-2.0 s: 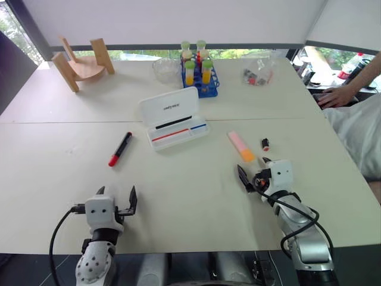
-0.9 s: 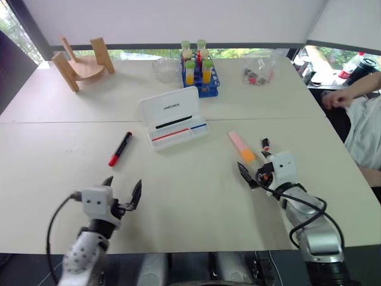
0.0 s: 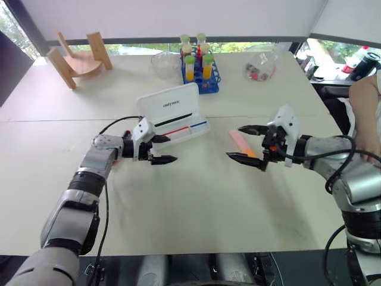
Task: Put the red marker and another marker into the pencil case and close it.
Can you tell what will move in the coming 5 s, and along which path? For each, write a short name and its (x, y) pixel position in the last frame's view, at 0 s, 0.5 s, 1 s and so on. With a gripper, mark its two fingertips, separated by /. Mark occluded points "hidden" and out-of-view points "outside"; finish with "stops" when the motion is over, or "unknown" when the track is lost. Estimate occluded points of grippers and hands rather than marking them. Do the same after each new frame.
translucent white pencil case: (173, 116) (176, 125) (174, 152) (173, 152) (175, 152) (177, 152) (179, 152) (176, 152) (169, 153) stops
black marker with red cap: (120, 147) (120, 147) (119, 147) (118, 148) (120, 146) (122, 134) (124, 123) (165, 155) (167, 158) stops
orange highlighter: (242, 145) (242, 145) (242, 145) (240, 144) (243, 145) (244, 145) (245, 146) (243, 145) (236, 143) (234, 145) (233, 152)
left gripper: (171, 139)/(178, 159) (170, 151)/(173, 155) (161, 176)/(162, 183) (147, 163)/(150, 182) (97, 136)/(116, 144) (115, 127)/(125, 134) (132, 117)/(135, 123) (170, 144)/(170, 158) (143, 139)/(149, 166) (121, 149)/(131, 181) (117, 151)/(127, 184)
right gripper: (226, 153)/(238, 129) (224, 150)/(237, 125) (223, 147)/(235, 122) (221, 149)/(232, 124) (224, 162)/(229, 132) (225, 170)/(226, 138) (227, 178)/(224, 143) (228, 178)/(229, 144) (226, 156)/(238, 134) (224, 149)/(235, 138) (226, 154)/(231, 144)

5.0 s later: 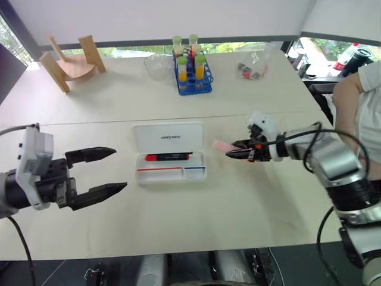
orange highlighter: (233, 152) (170, 166) (158, 174) (156, 177) (157, 178) (157, 178) (158, 177) (161, 173) stops
small black eraser: hidden (262, 140) (260, 140) hidden hidden (258, 139) (258, 139) hidden (261, 140) (261, 140) (250, 144)
left gripper: (117, 151)/(127, 184) (118, 152)/(128, 187) (118, 156)/(129, 192) (121, 153)/(132, 188) (121, 150)/(132, 185) (120, 152)/(131, 186) (118, 151)/(131, 184) (123, 151)/(135, 184) (121, 153)/(133, 185) (122, 153)/(134, 185) (122, 150)/(134, 182)
right gripper: (226, 154)/(231, 144) (166, 173)/(167, 160) (155, 181)/(157, 167) (166, 178)/(169, 156) (172, 184)/(175, 161) (170, 193)/(171, 186) (169, 188)/(169, 185) (186, 162)/(185, 160) (239, 138)/(251, 122) (250, 145)/(270, 136) (251, 150)/(251, 144)

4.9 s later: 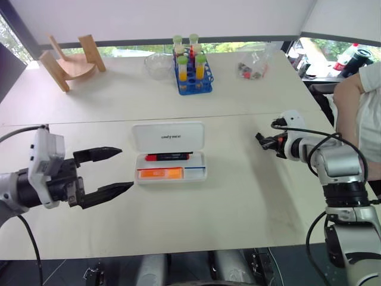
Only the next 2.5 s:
translucent white pencil case: (170, 153) (170, 153) (170, 153) (171, 152) (171, 152) (171, 162)
small black eraser: (261, 139) (207, 163) (198, 170) (199, 174) stops
left gripper: (123, 151)/(135, 183) (120, 149)/(133, 179) (124, 159)/(136, 188) (110, 157)/(117, 171) (121, 131)/(123, 136) (143, 139)/(144, 141)
right gripper: (262, 145)/(262, 139) (208, 167)/(209, 160) (198, 185)/(197, 162) (210, 165)/(211, 139) (218, 157)/(221, 128) (224, 159)/(229, 130)

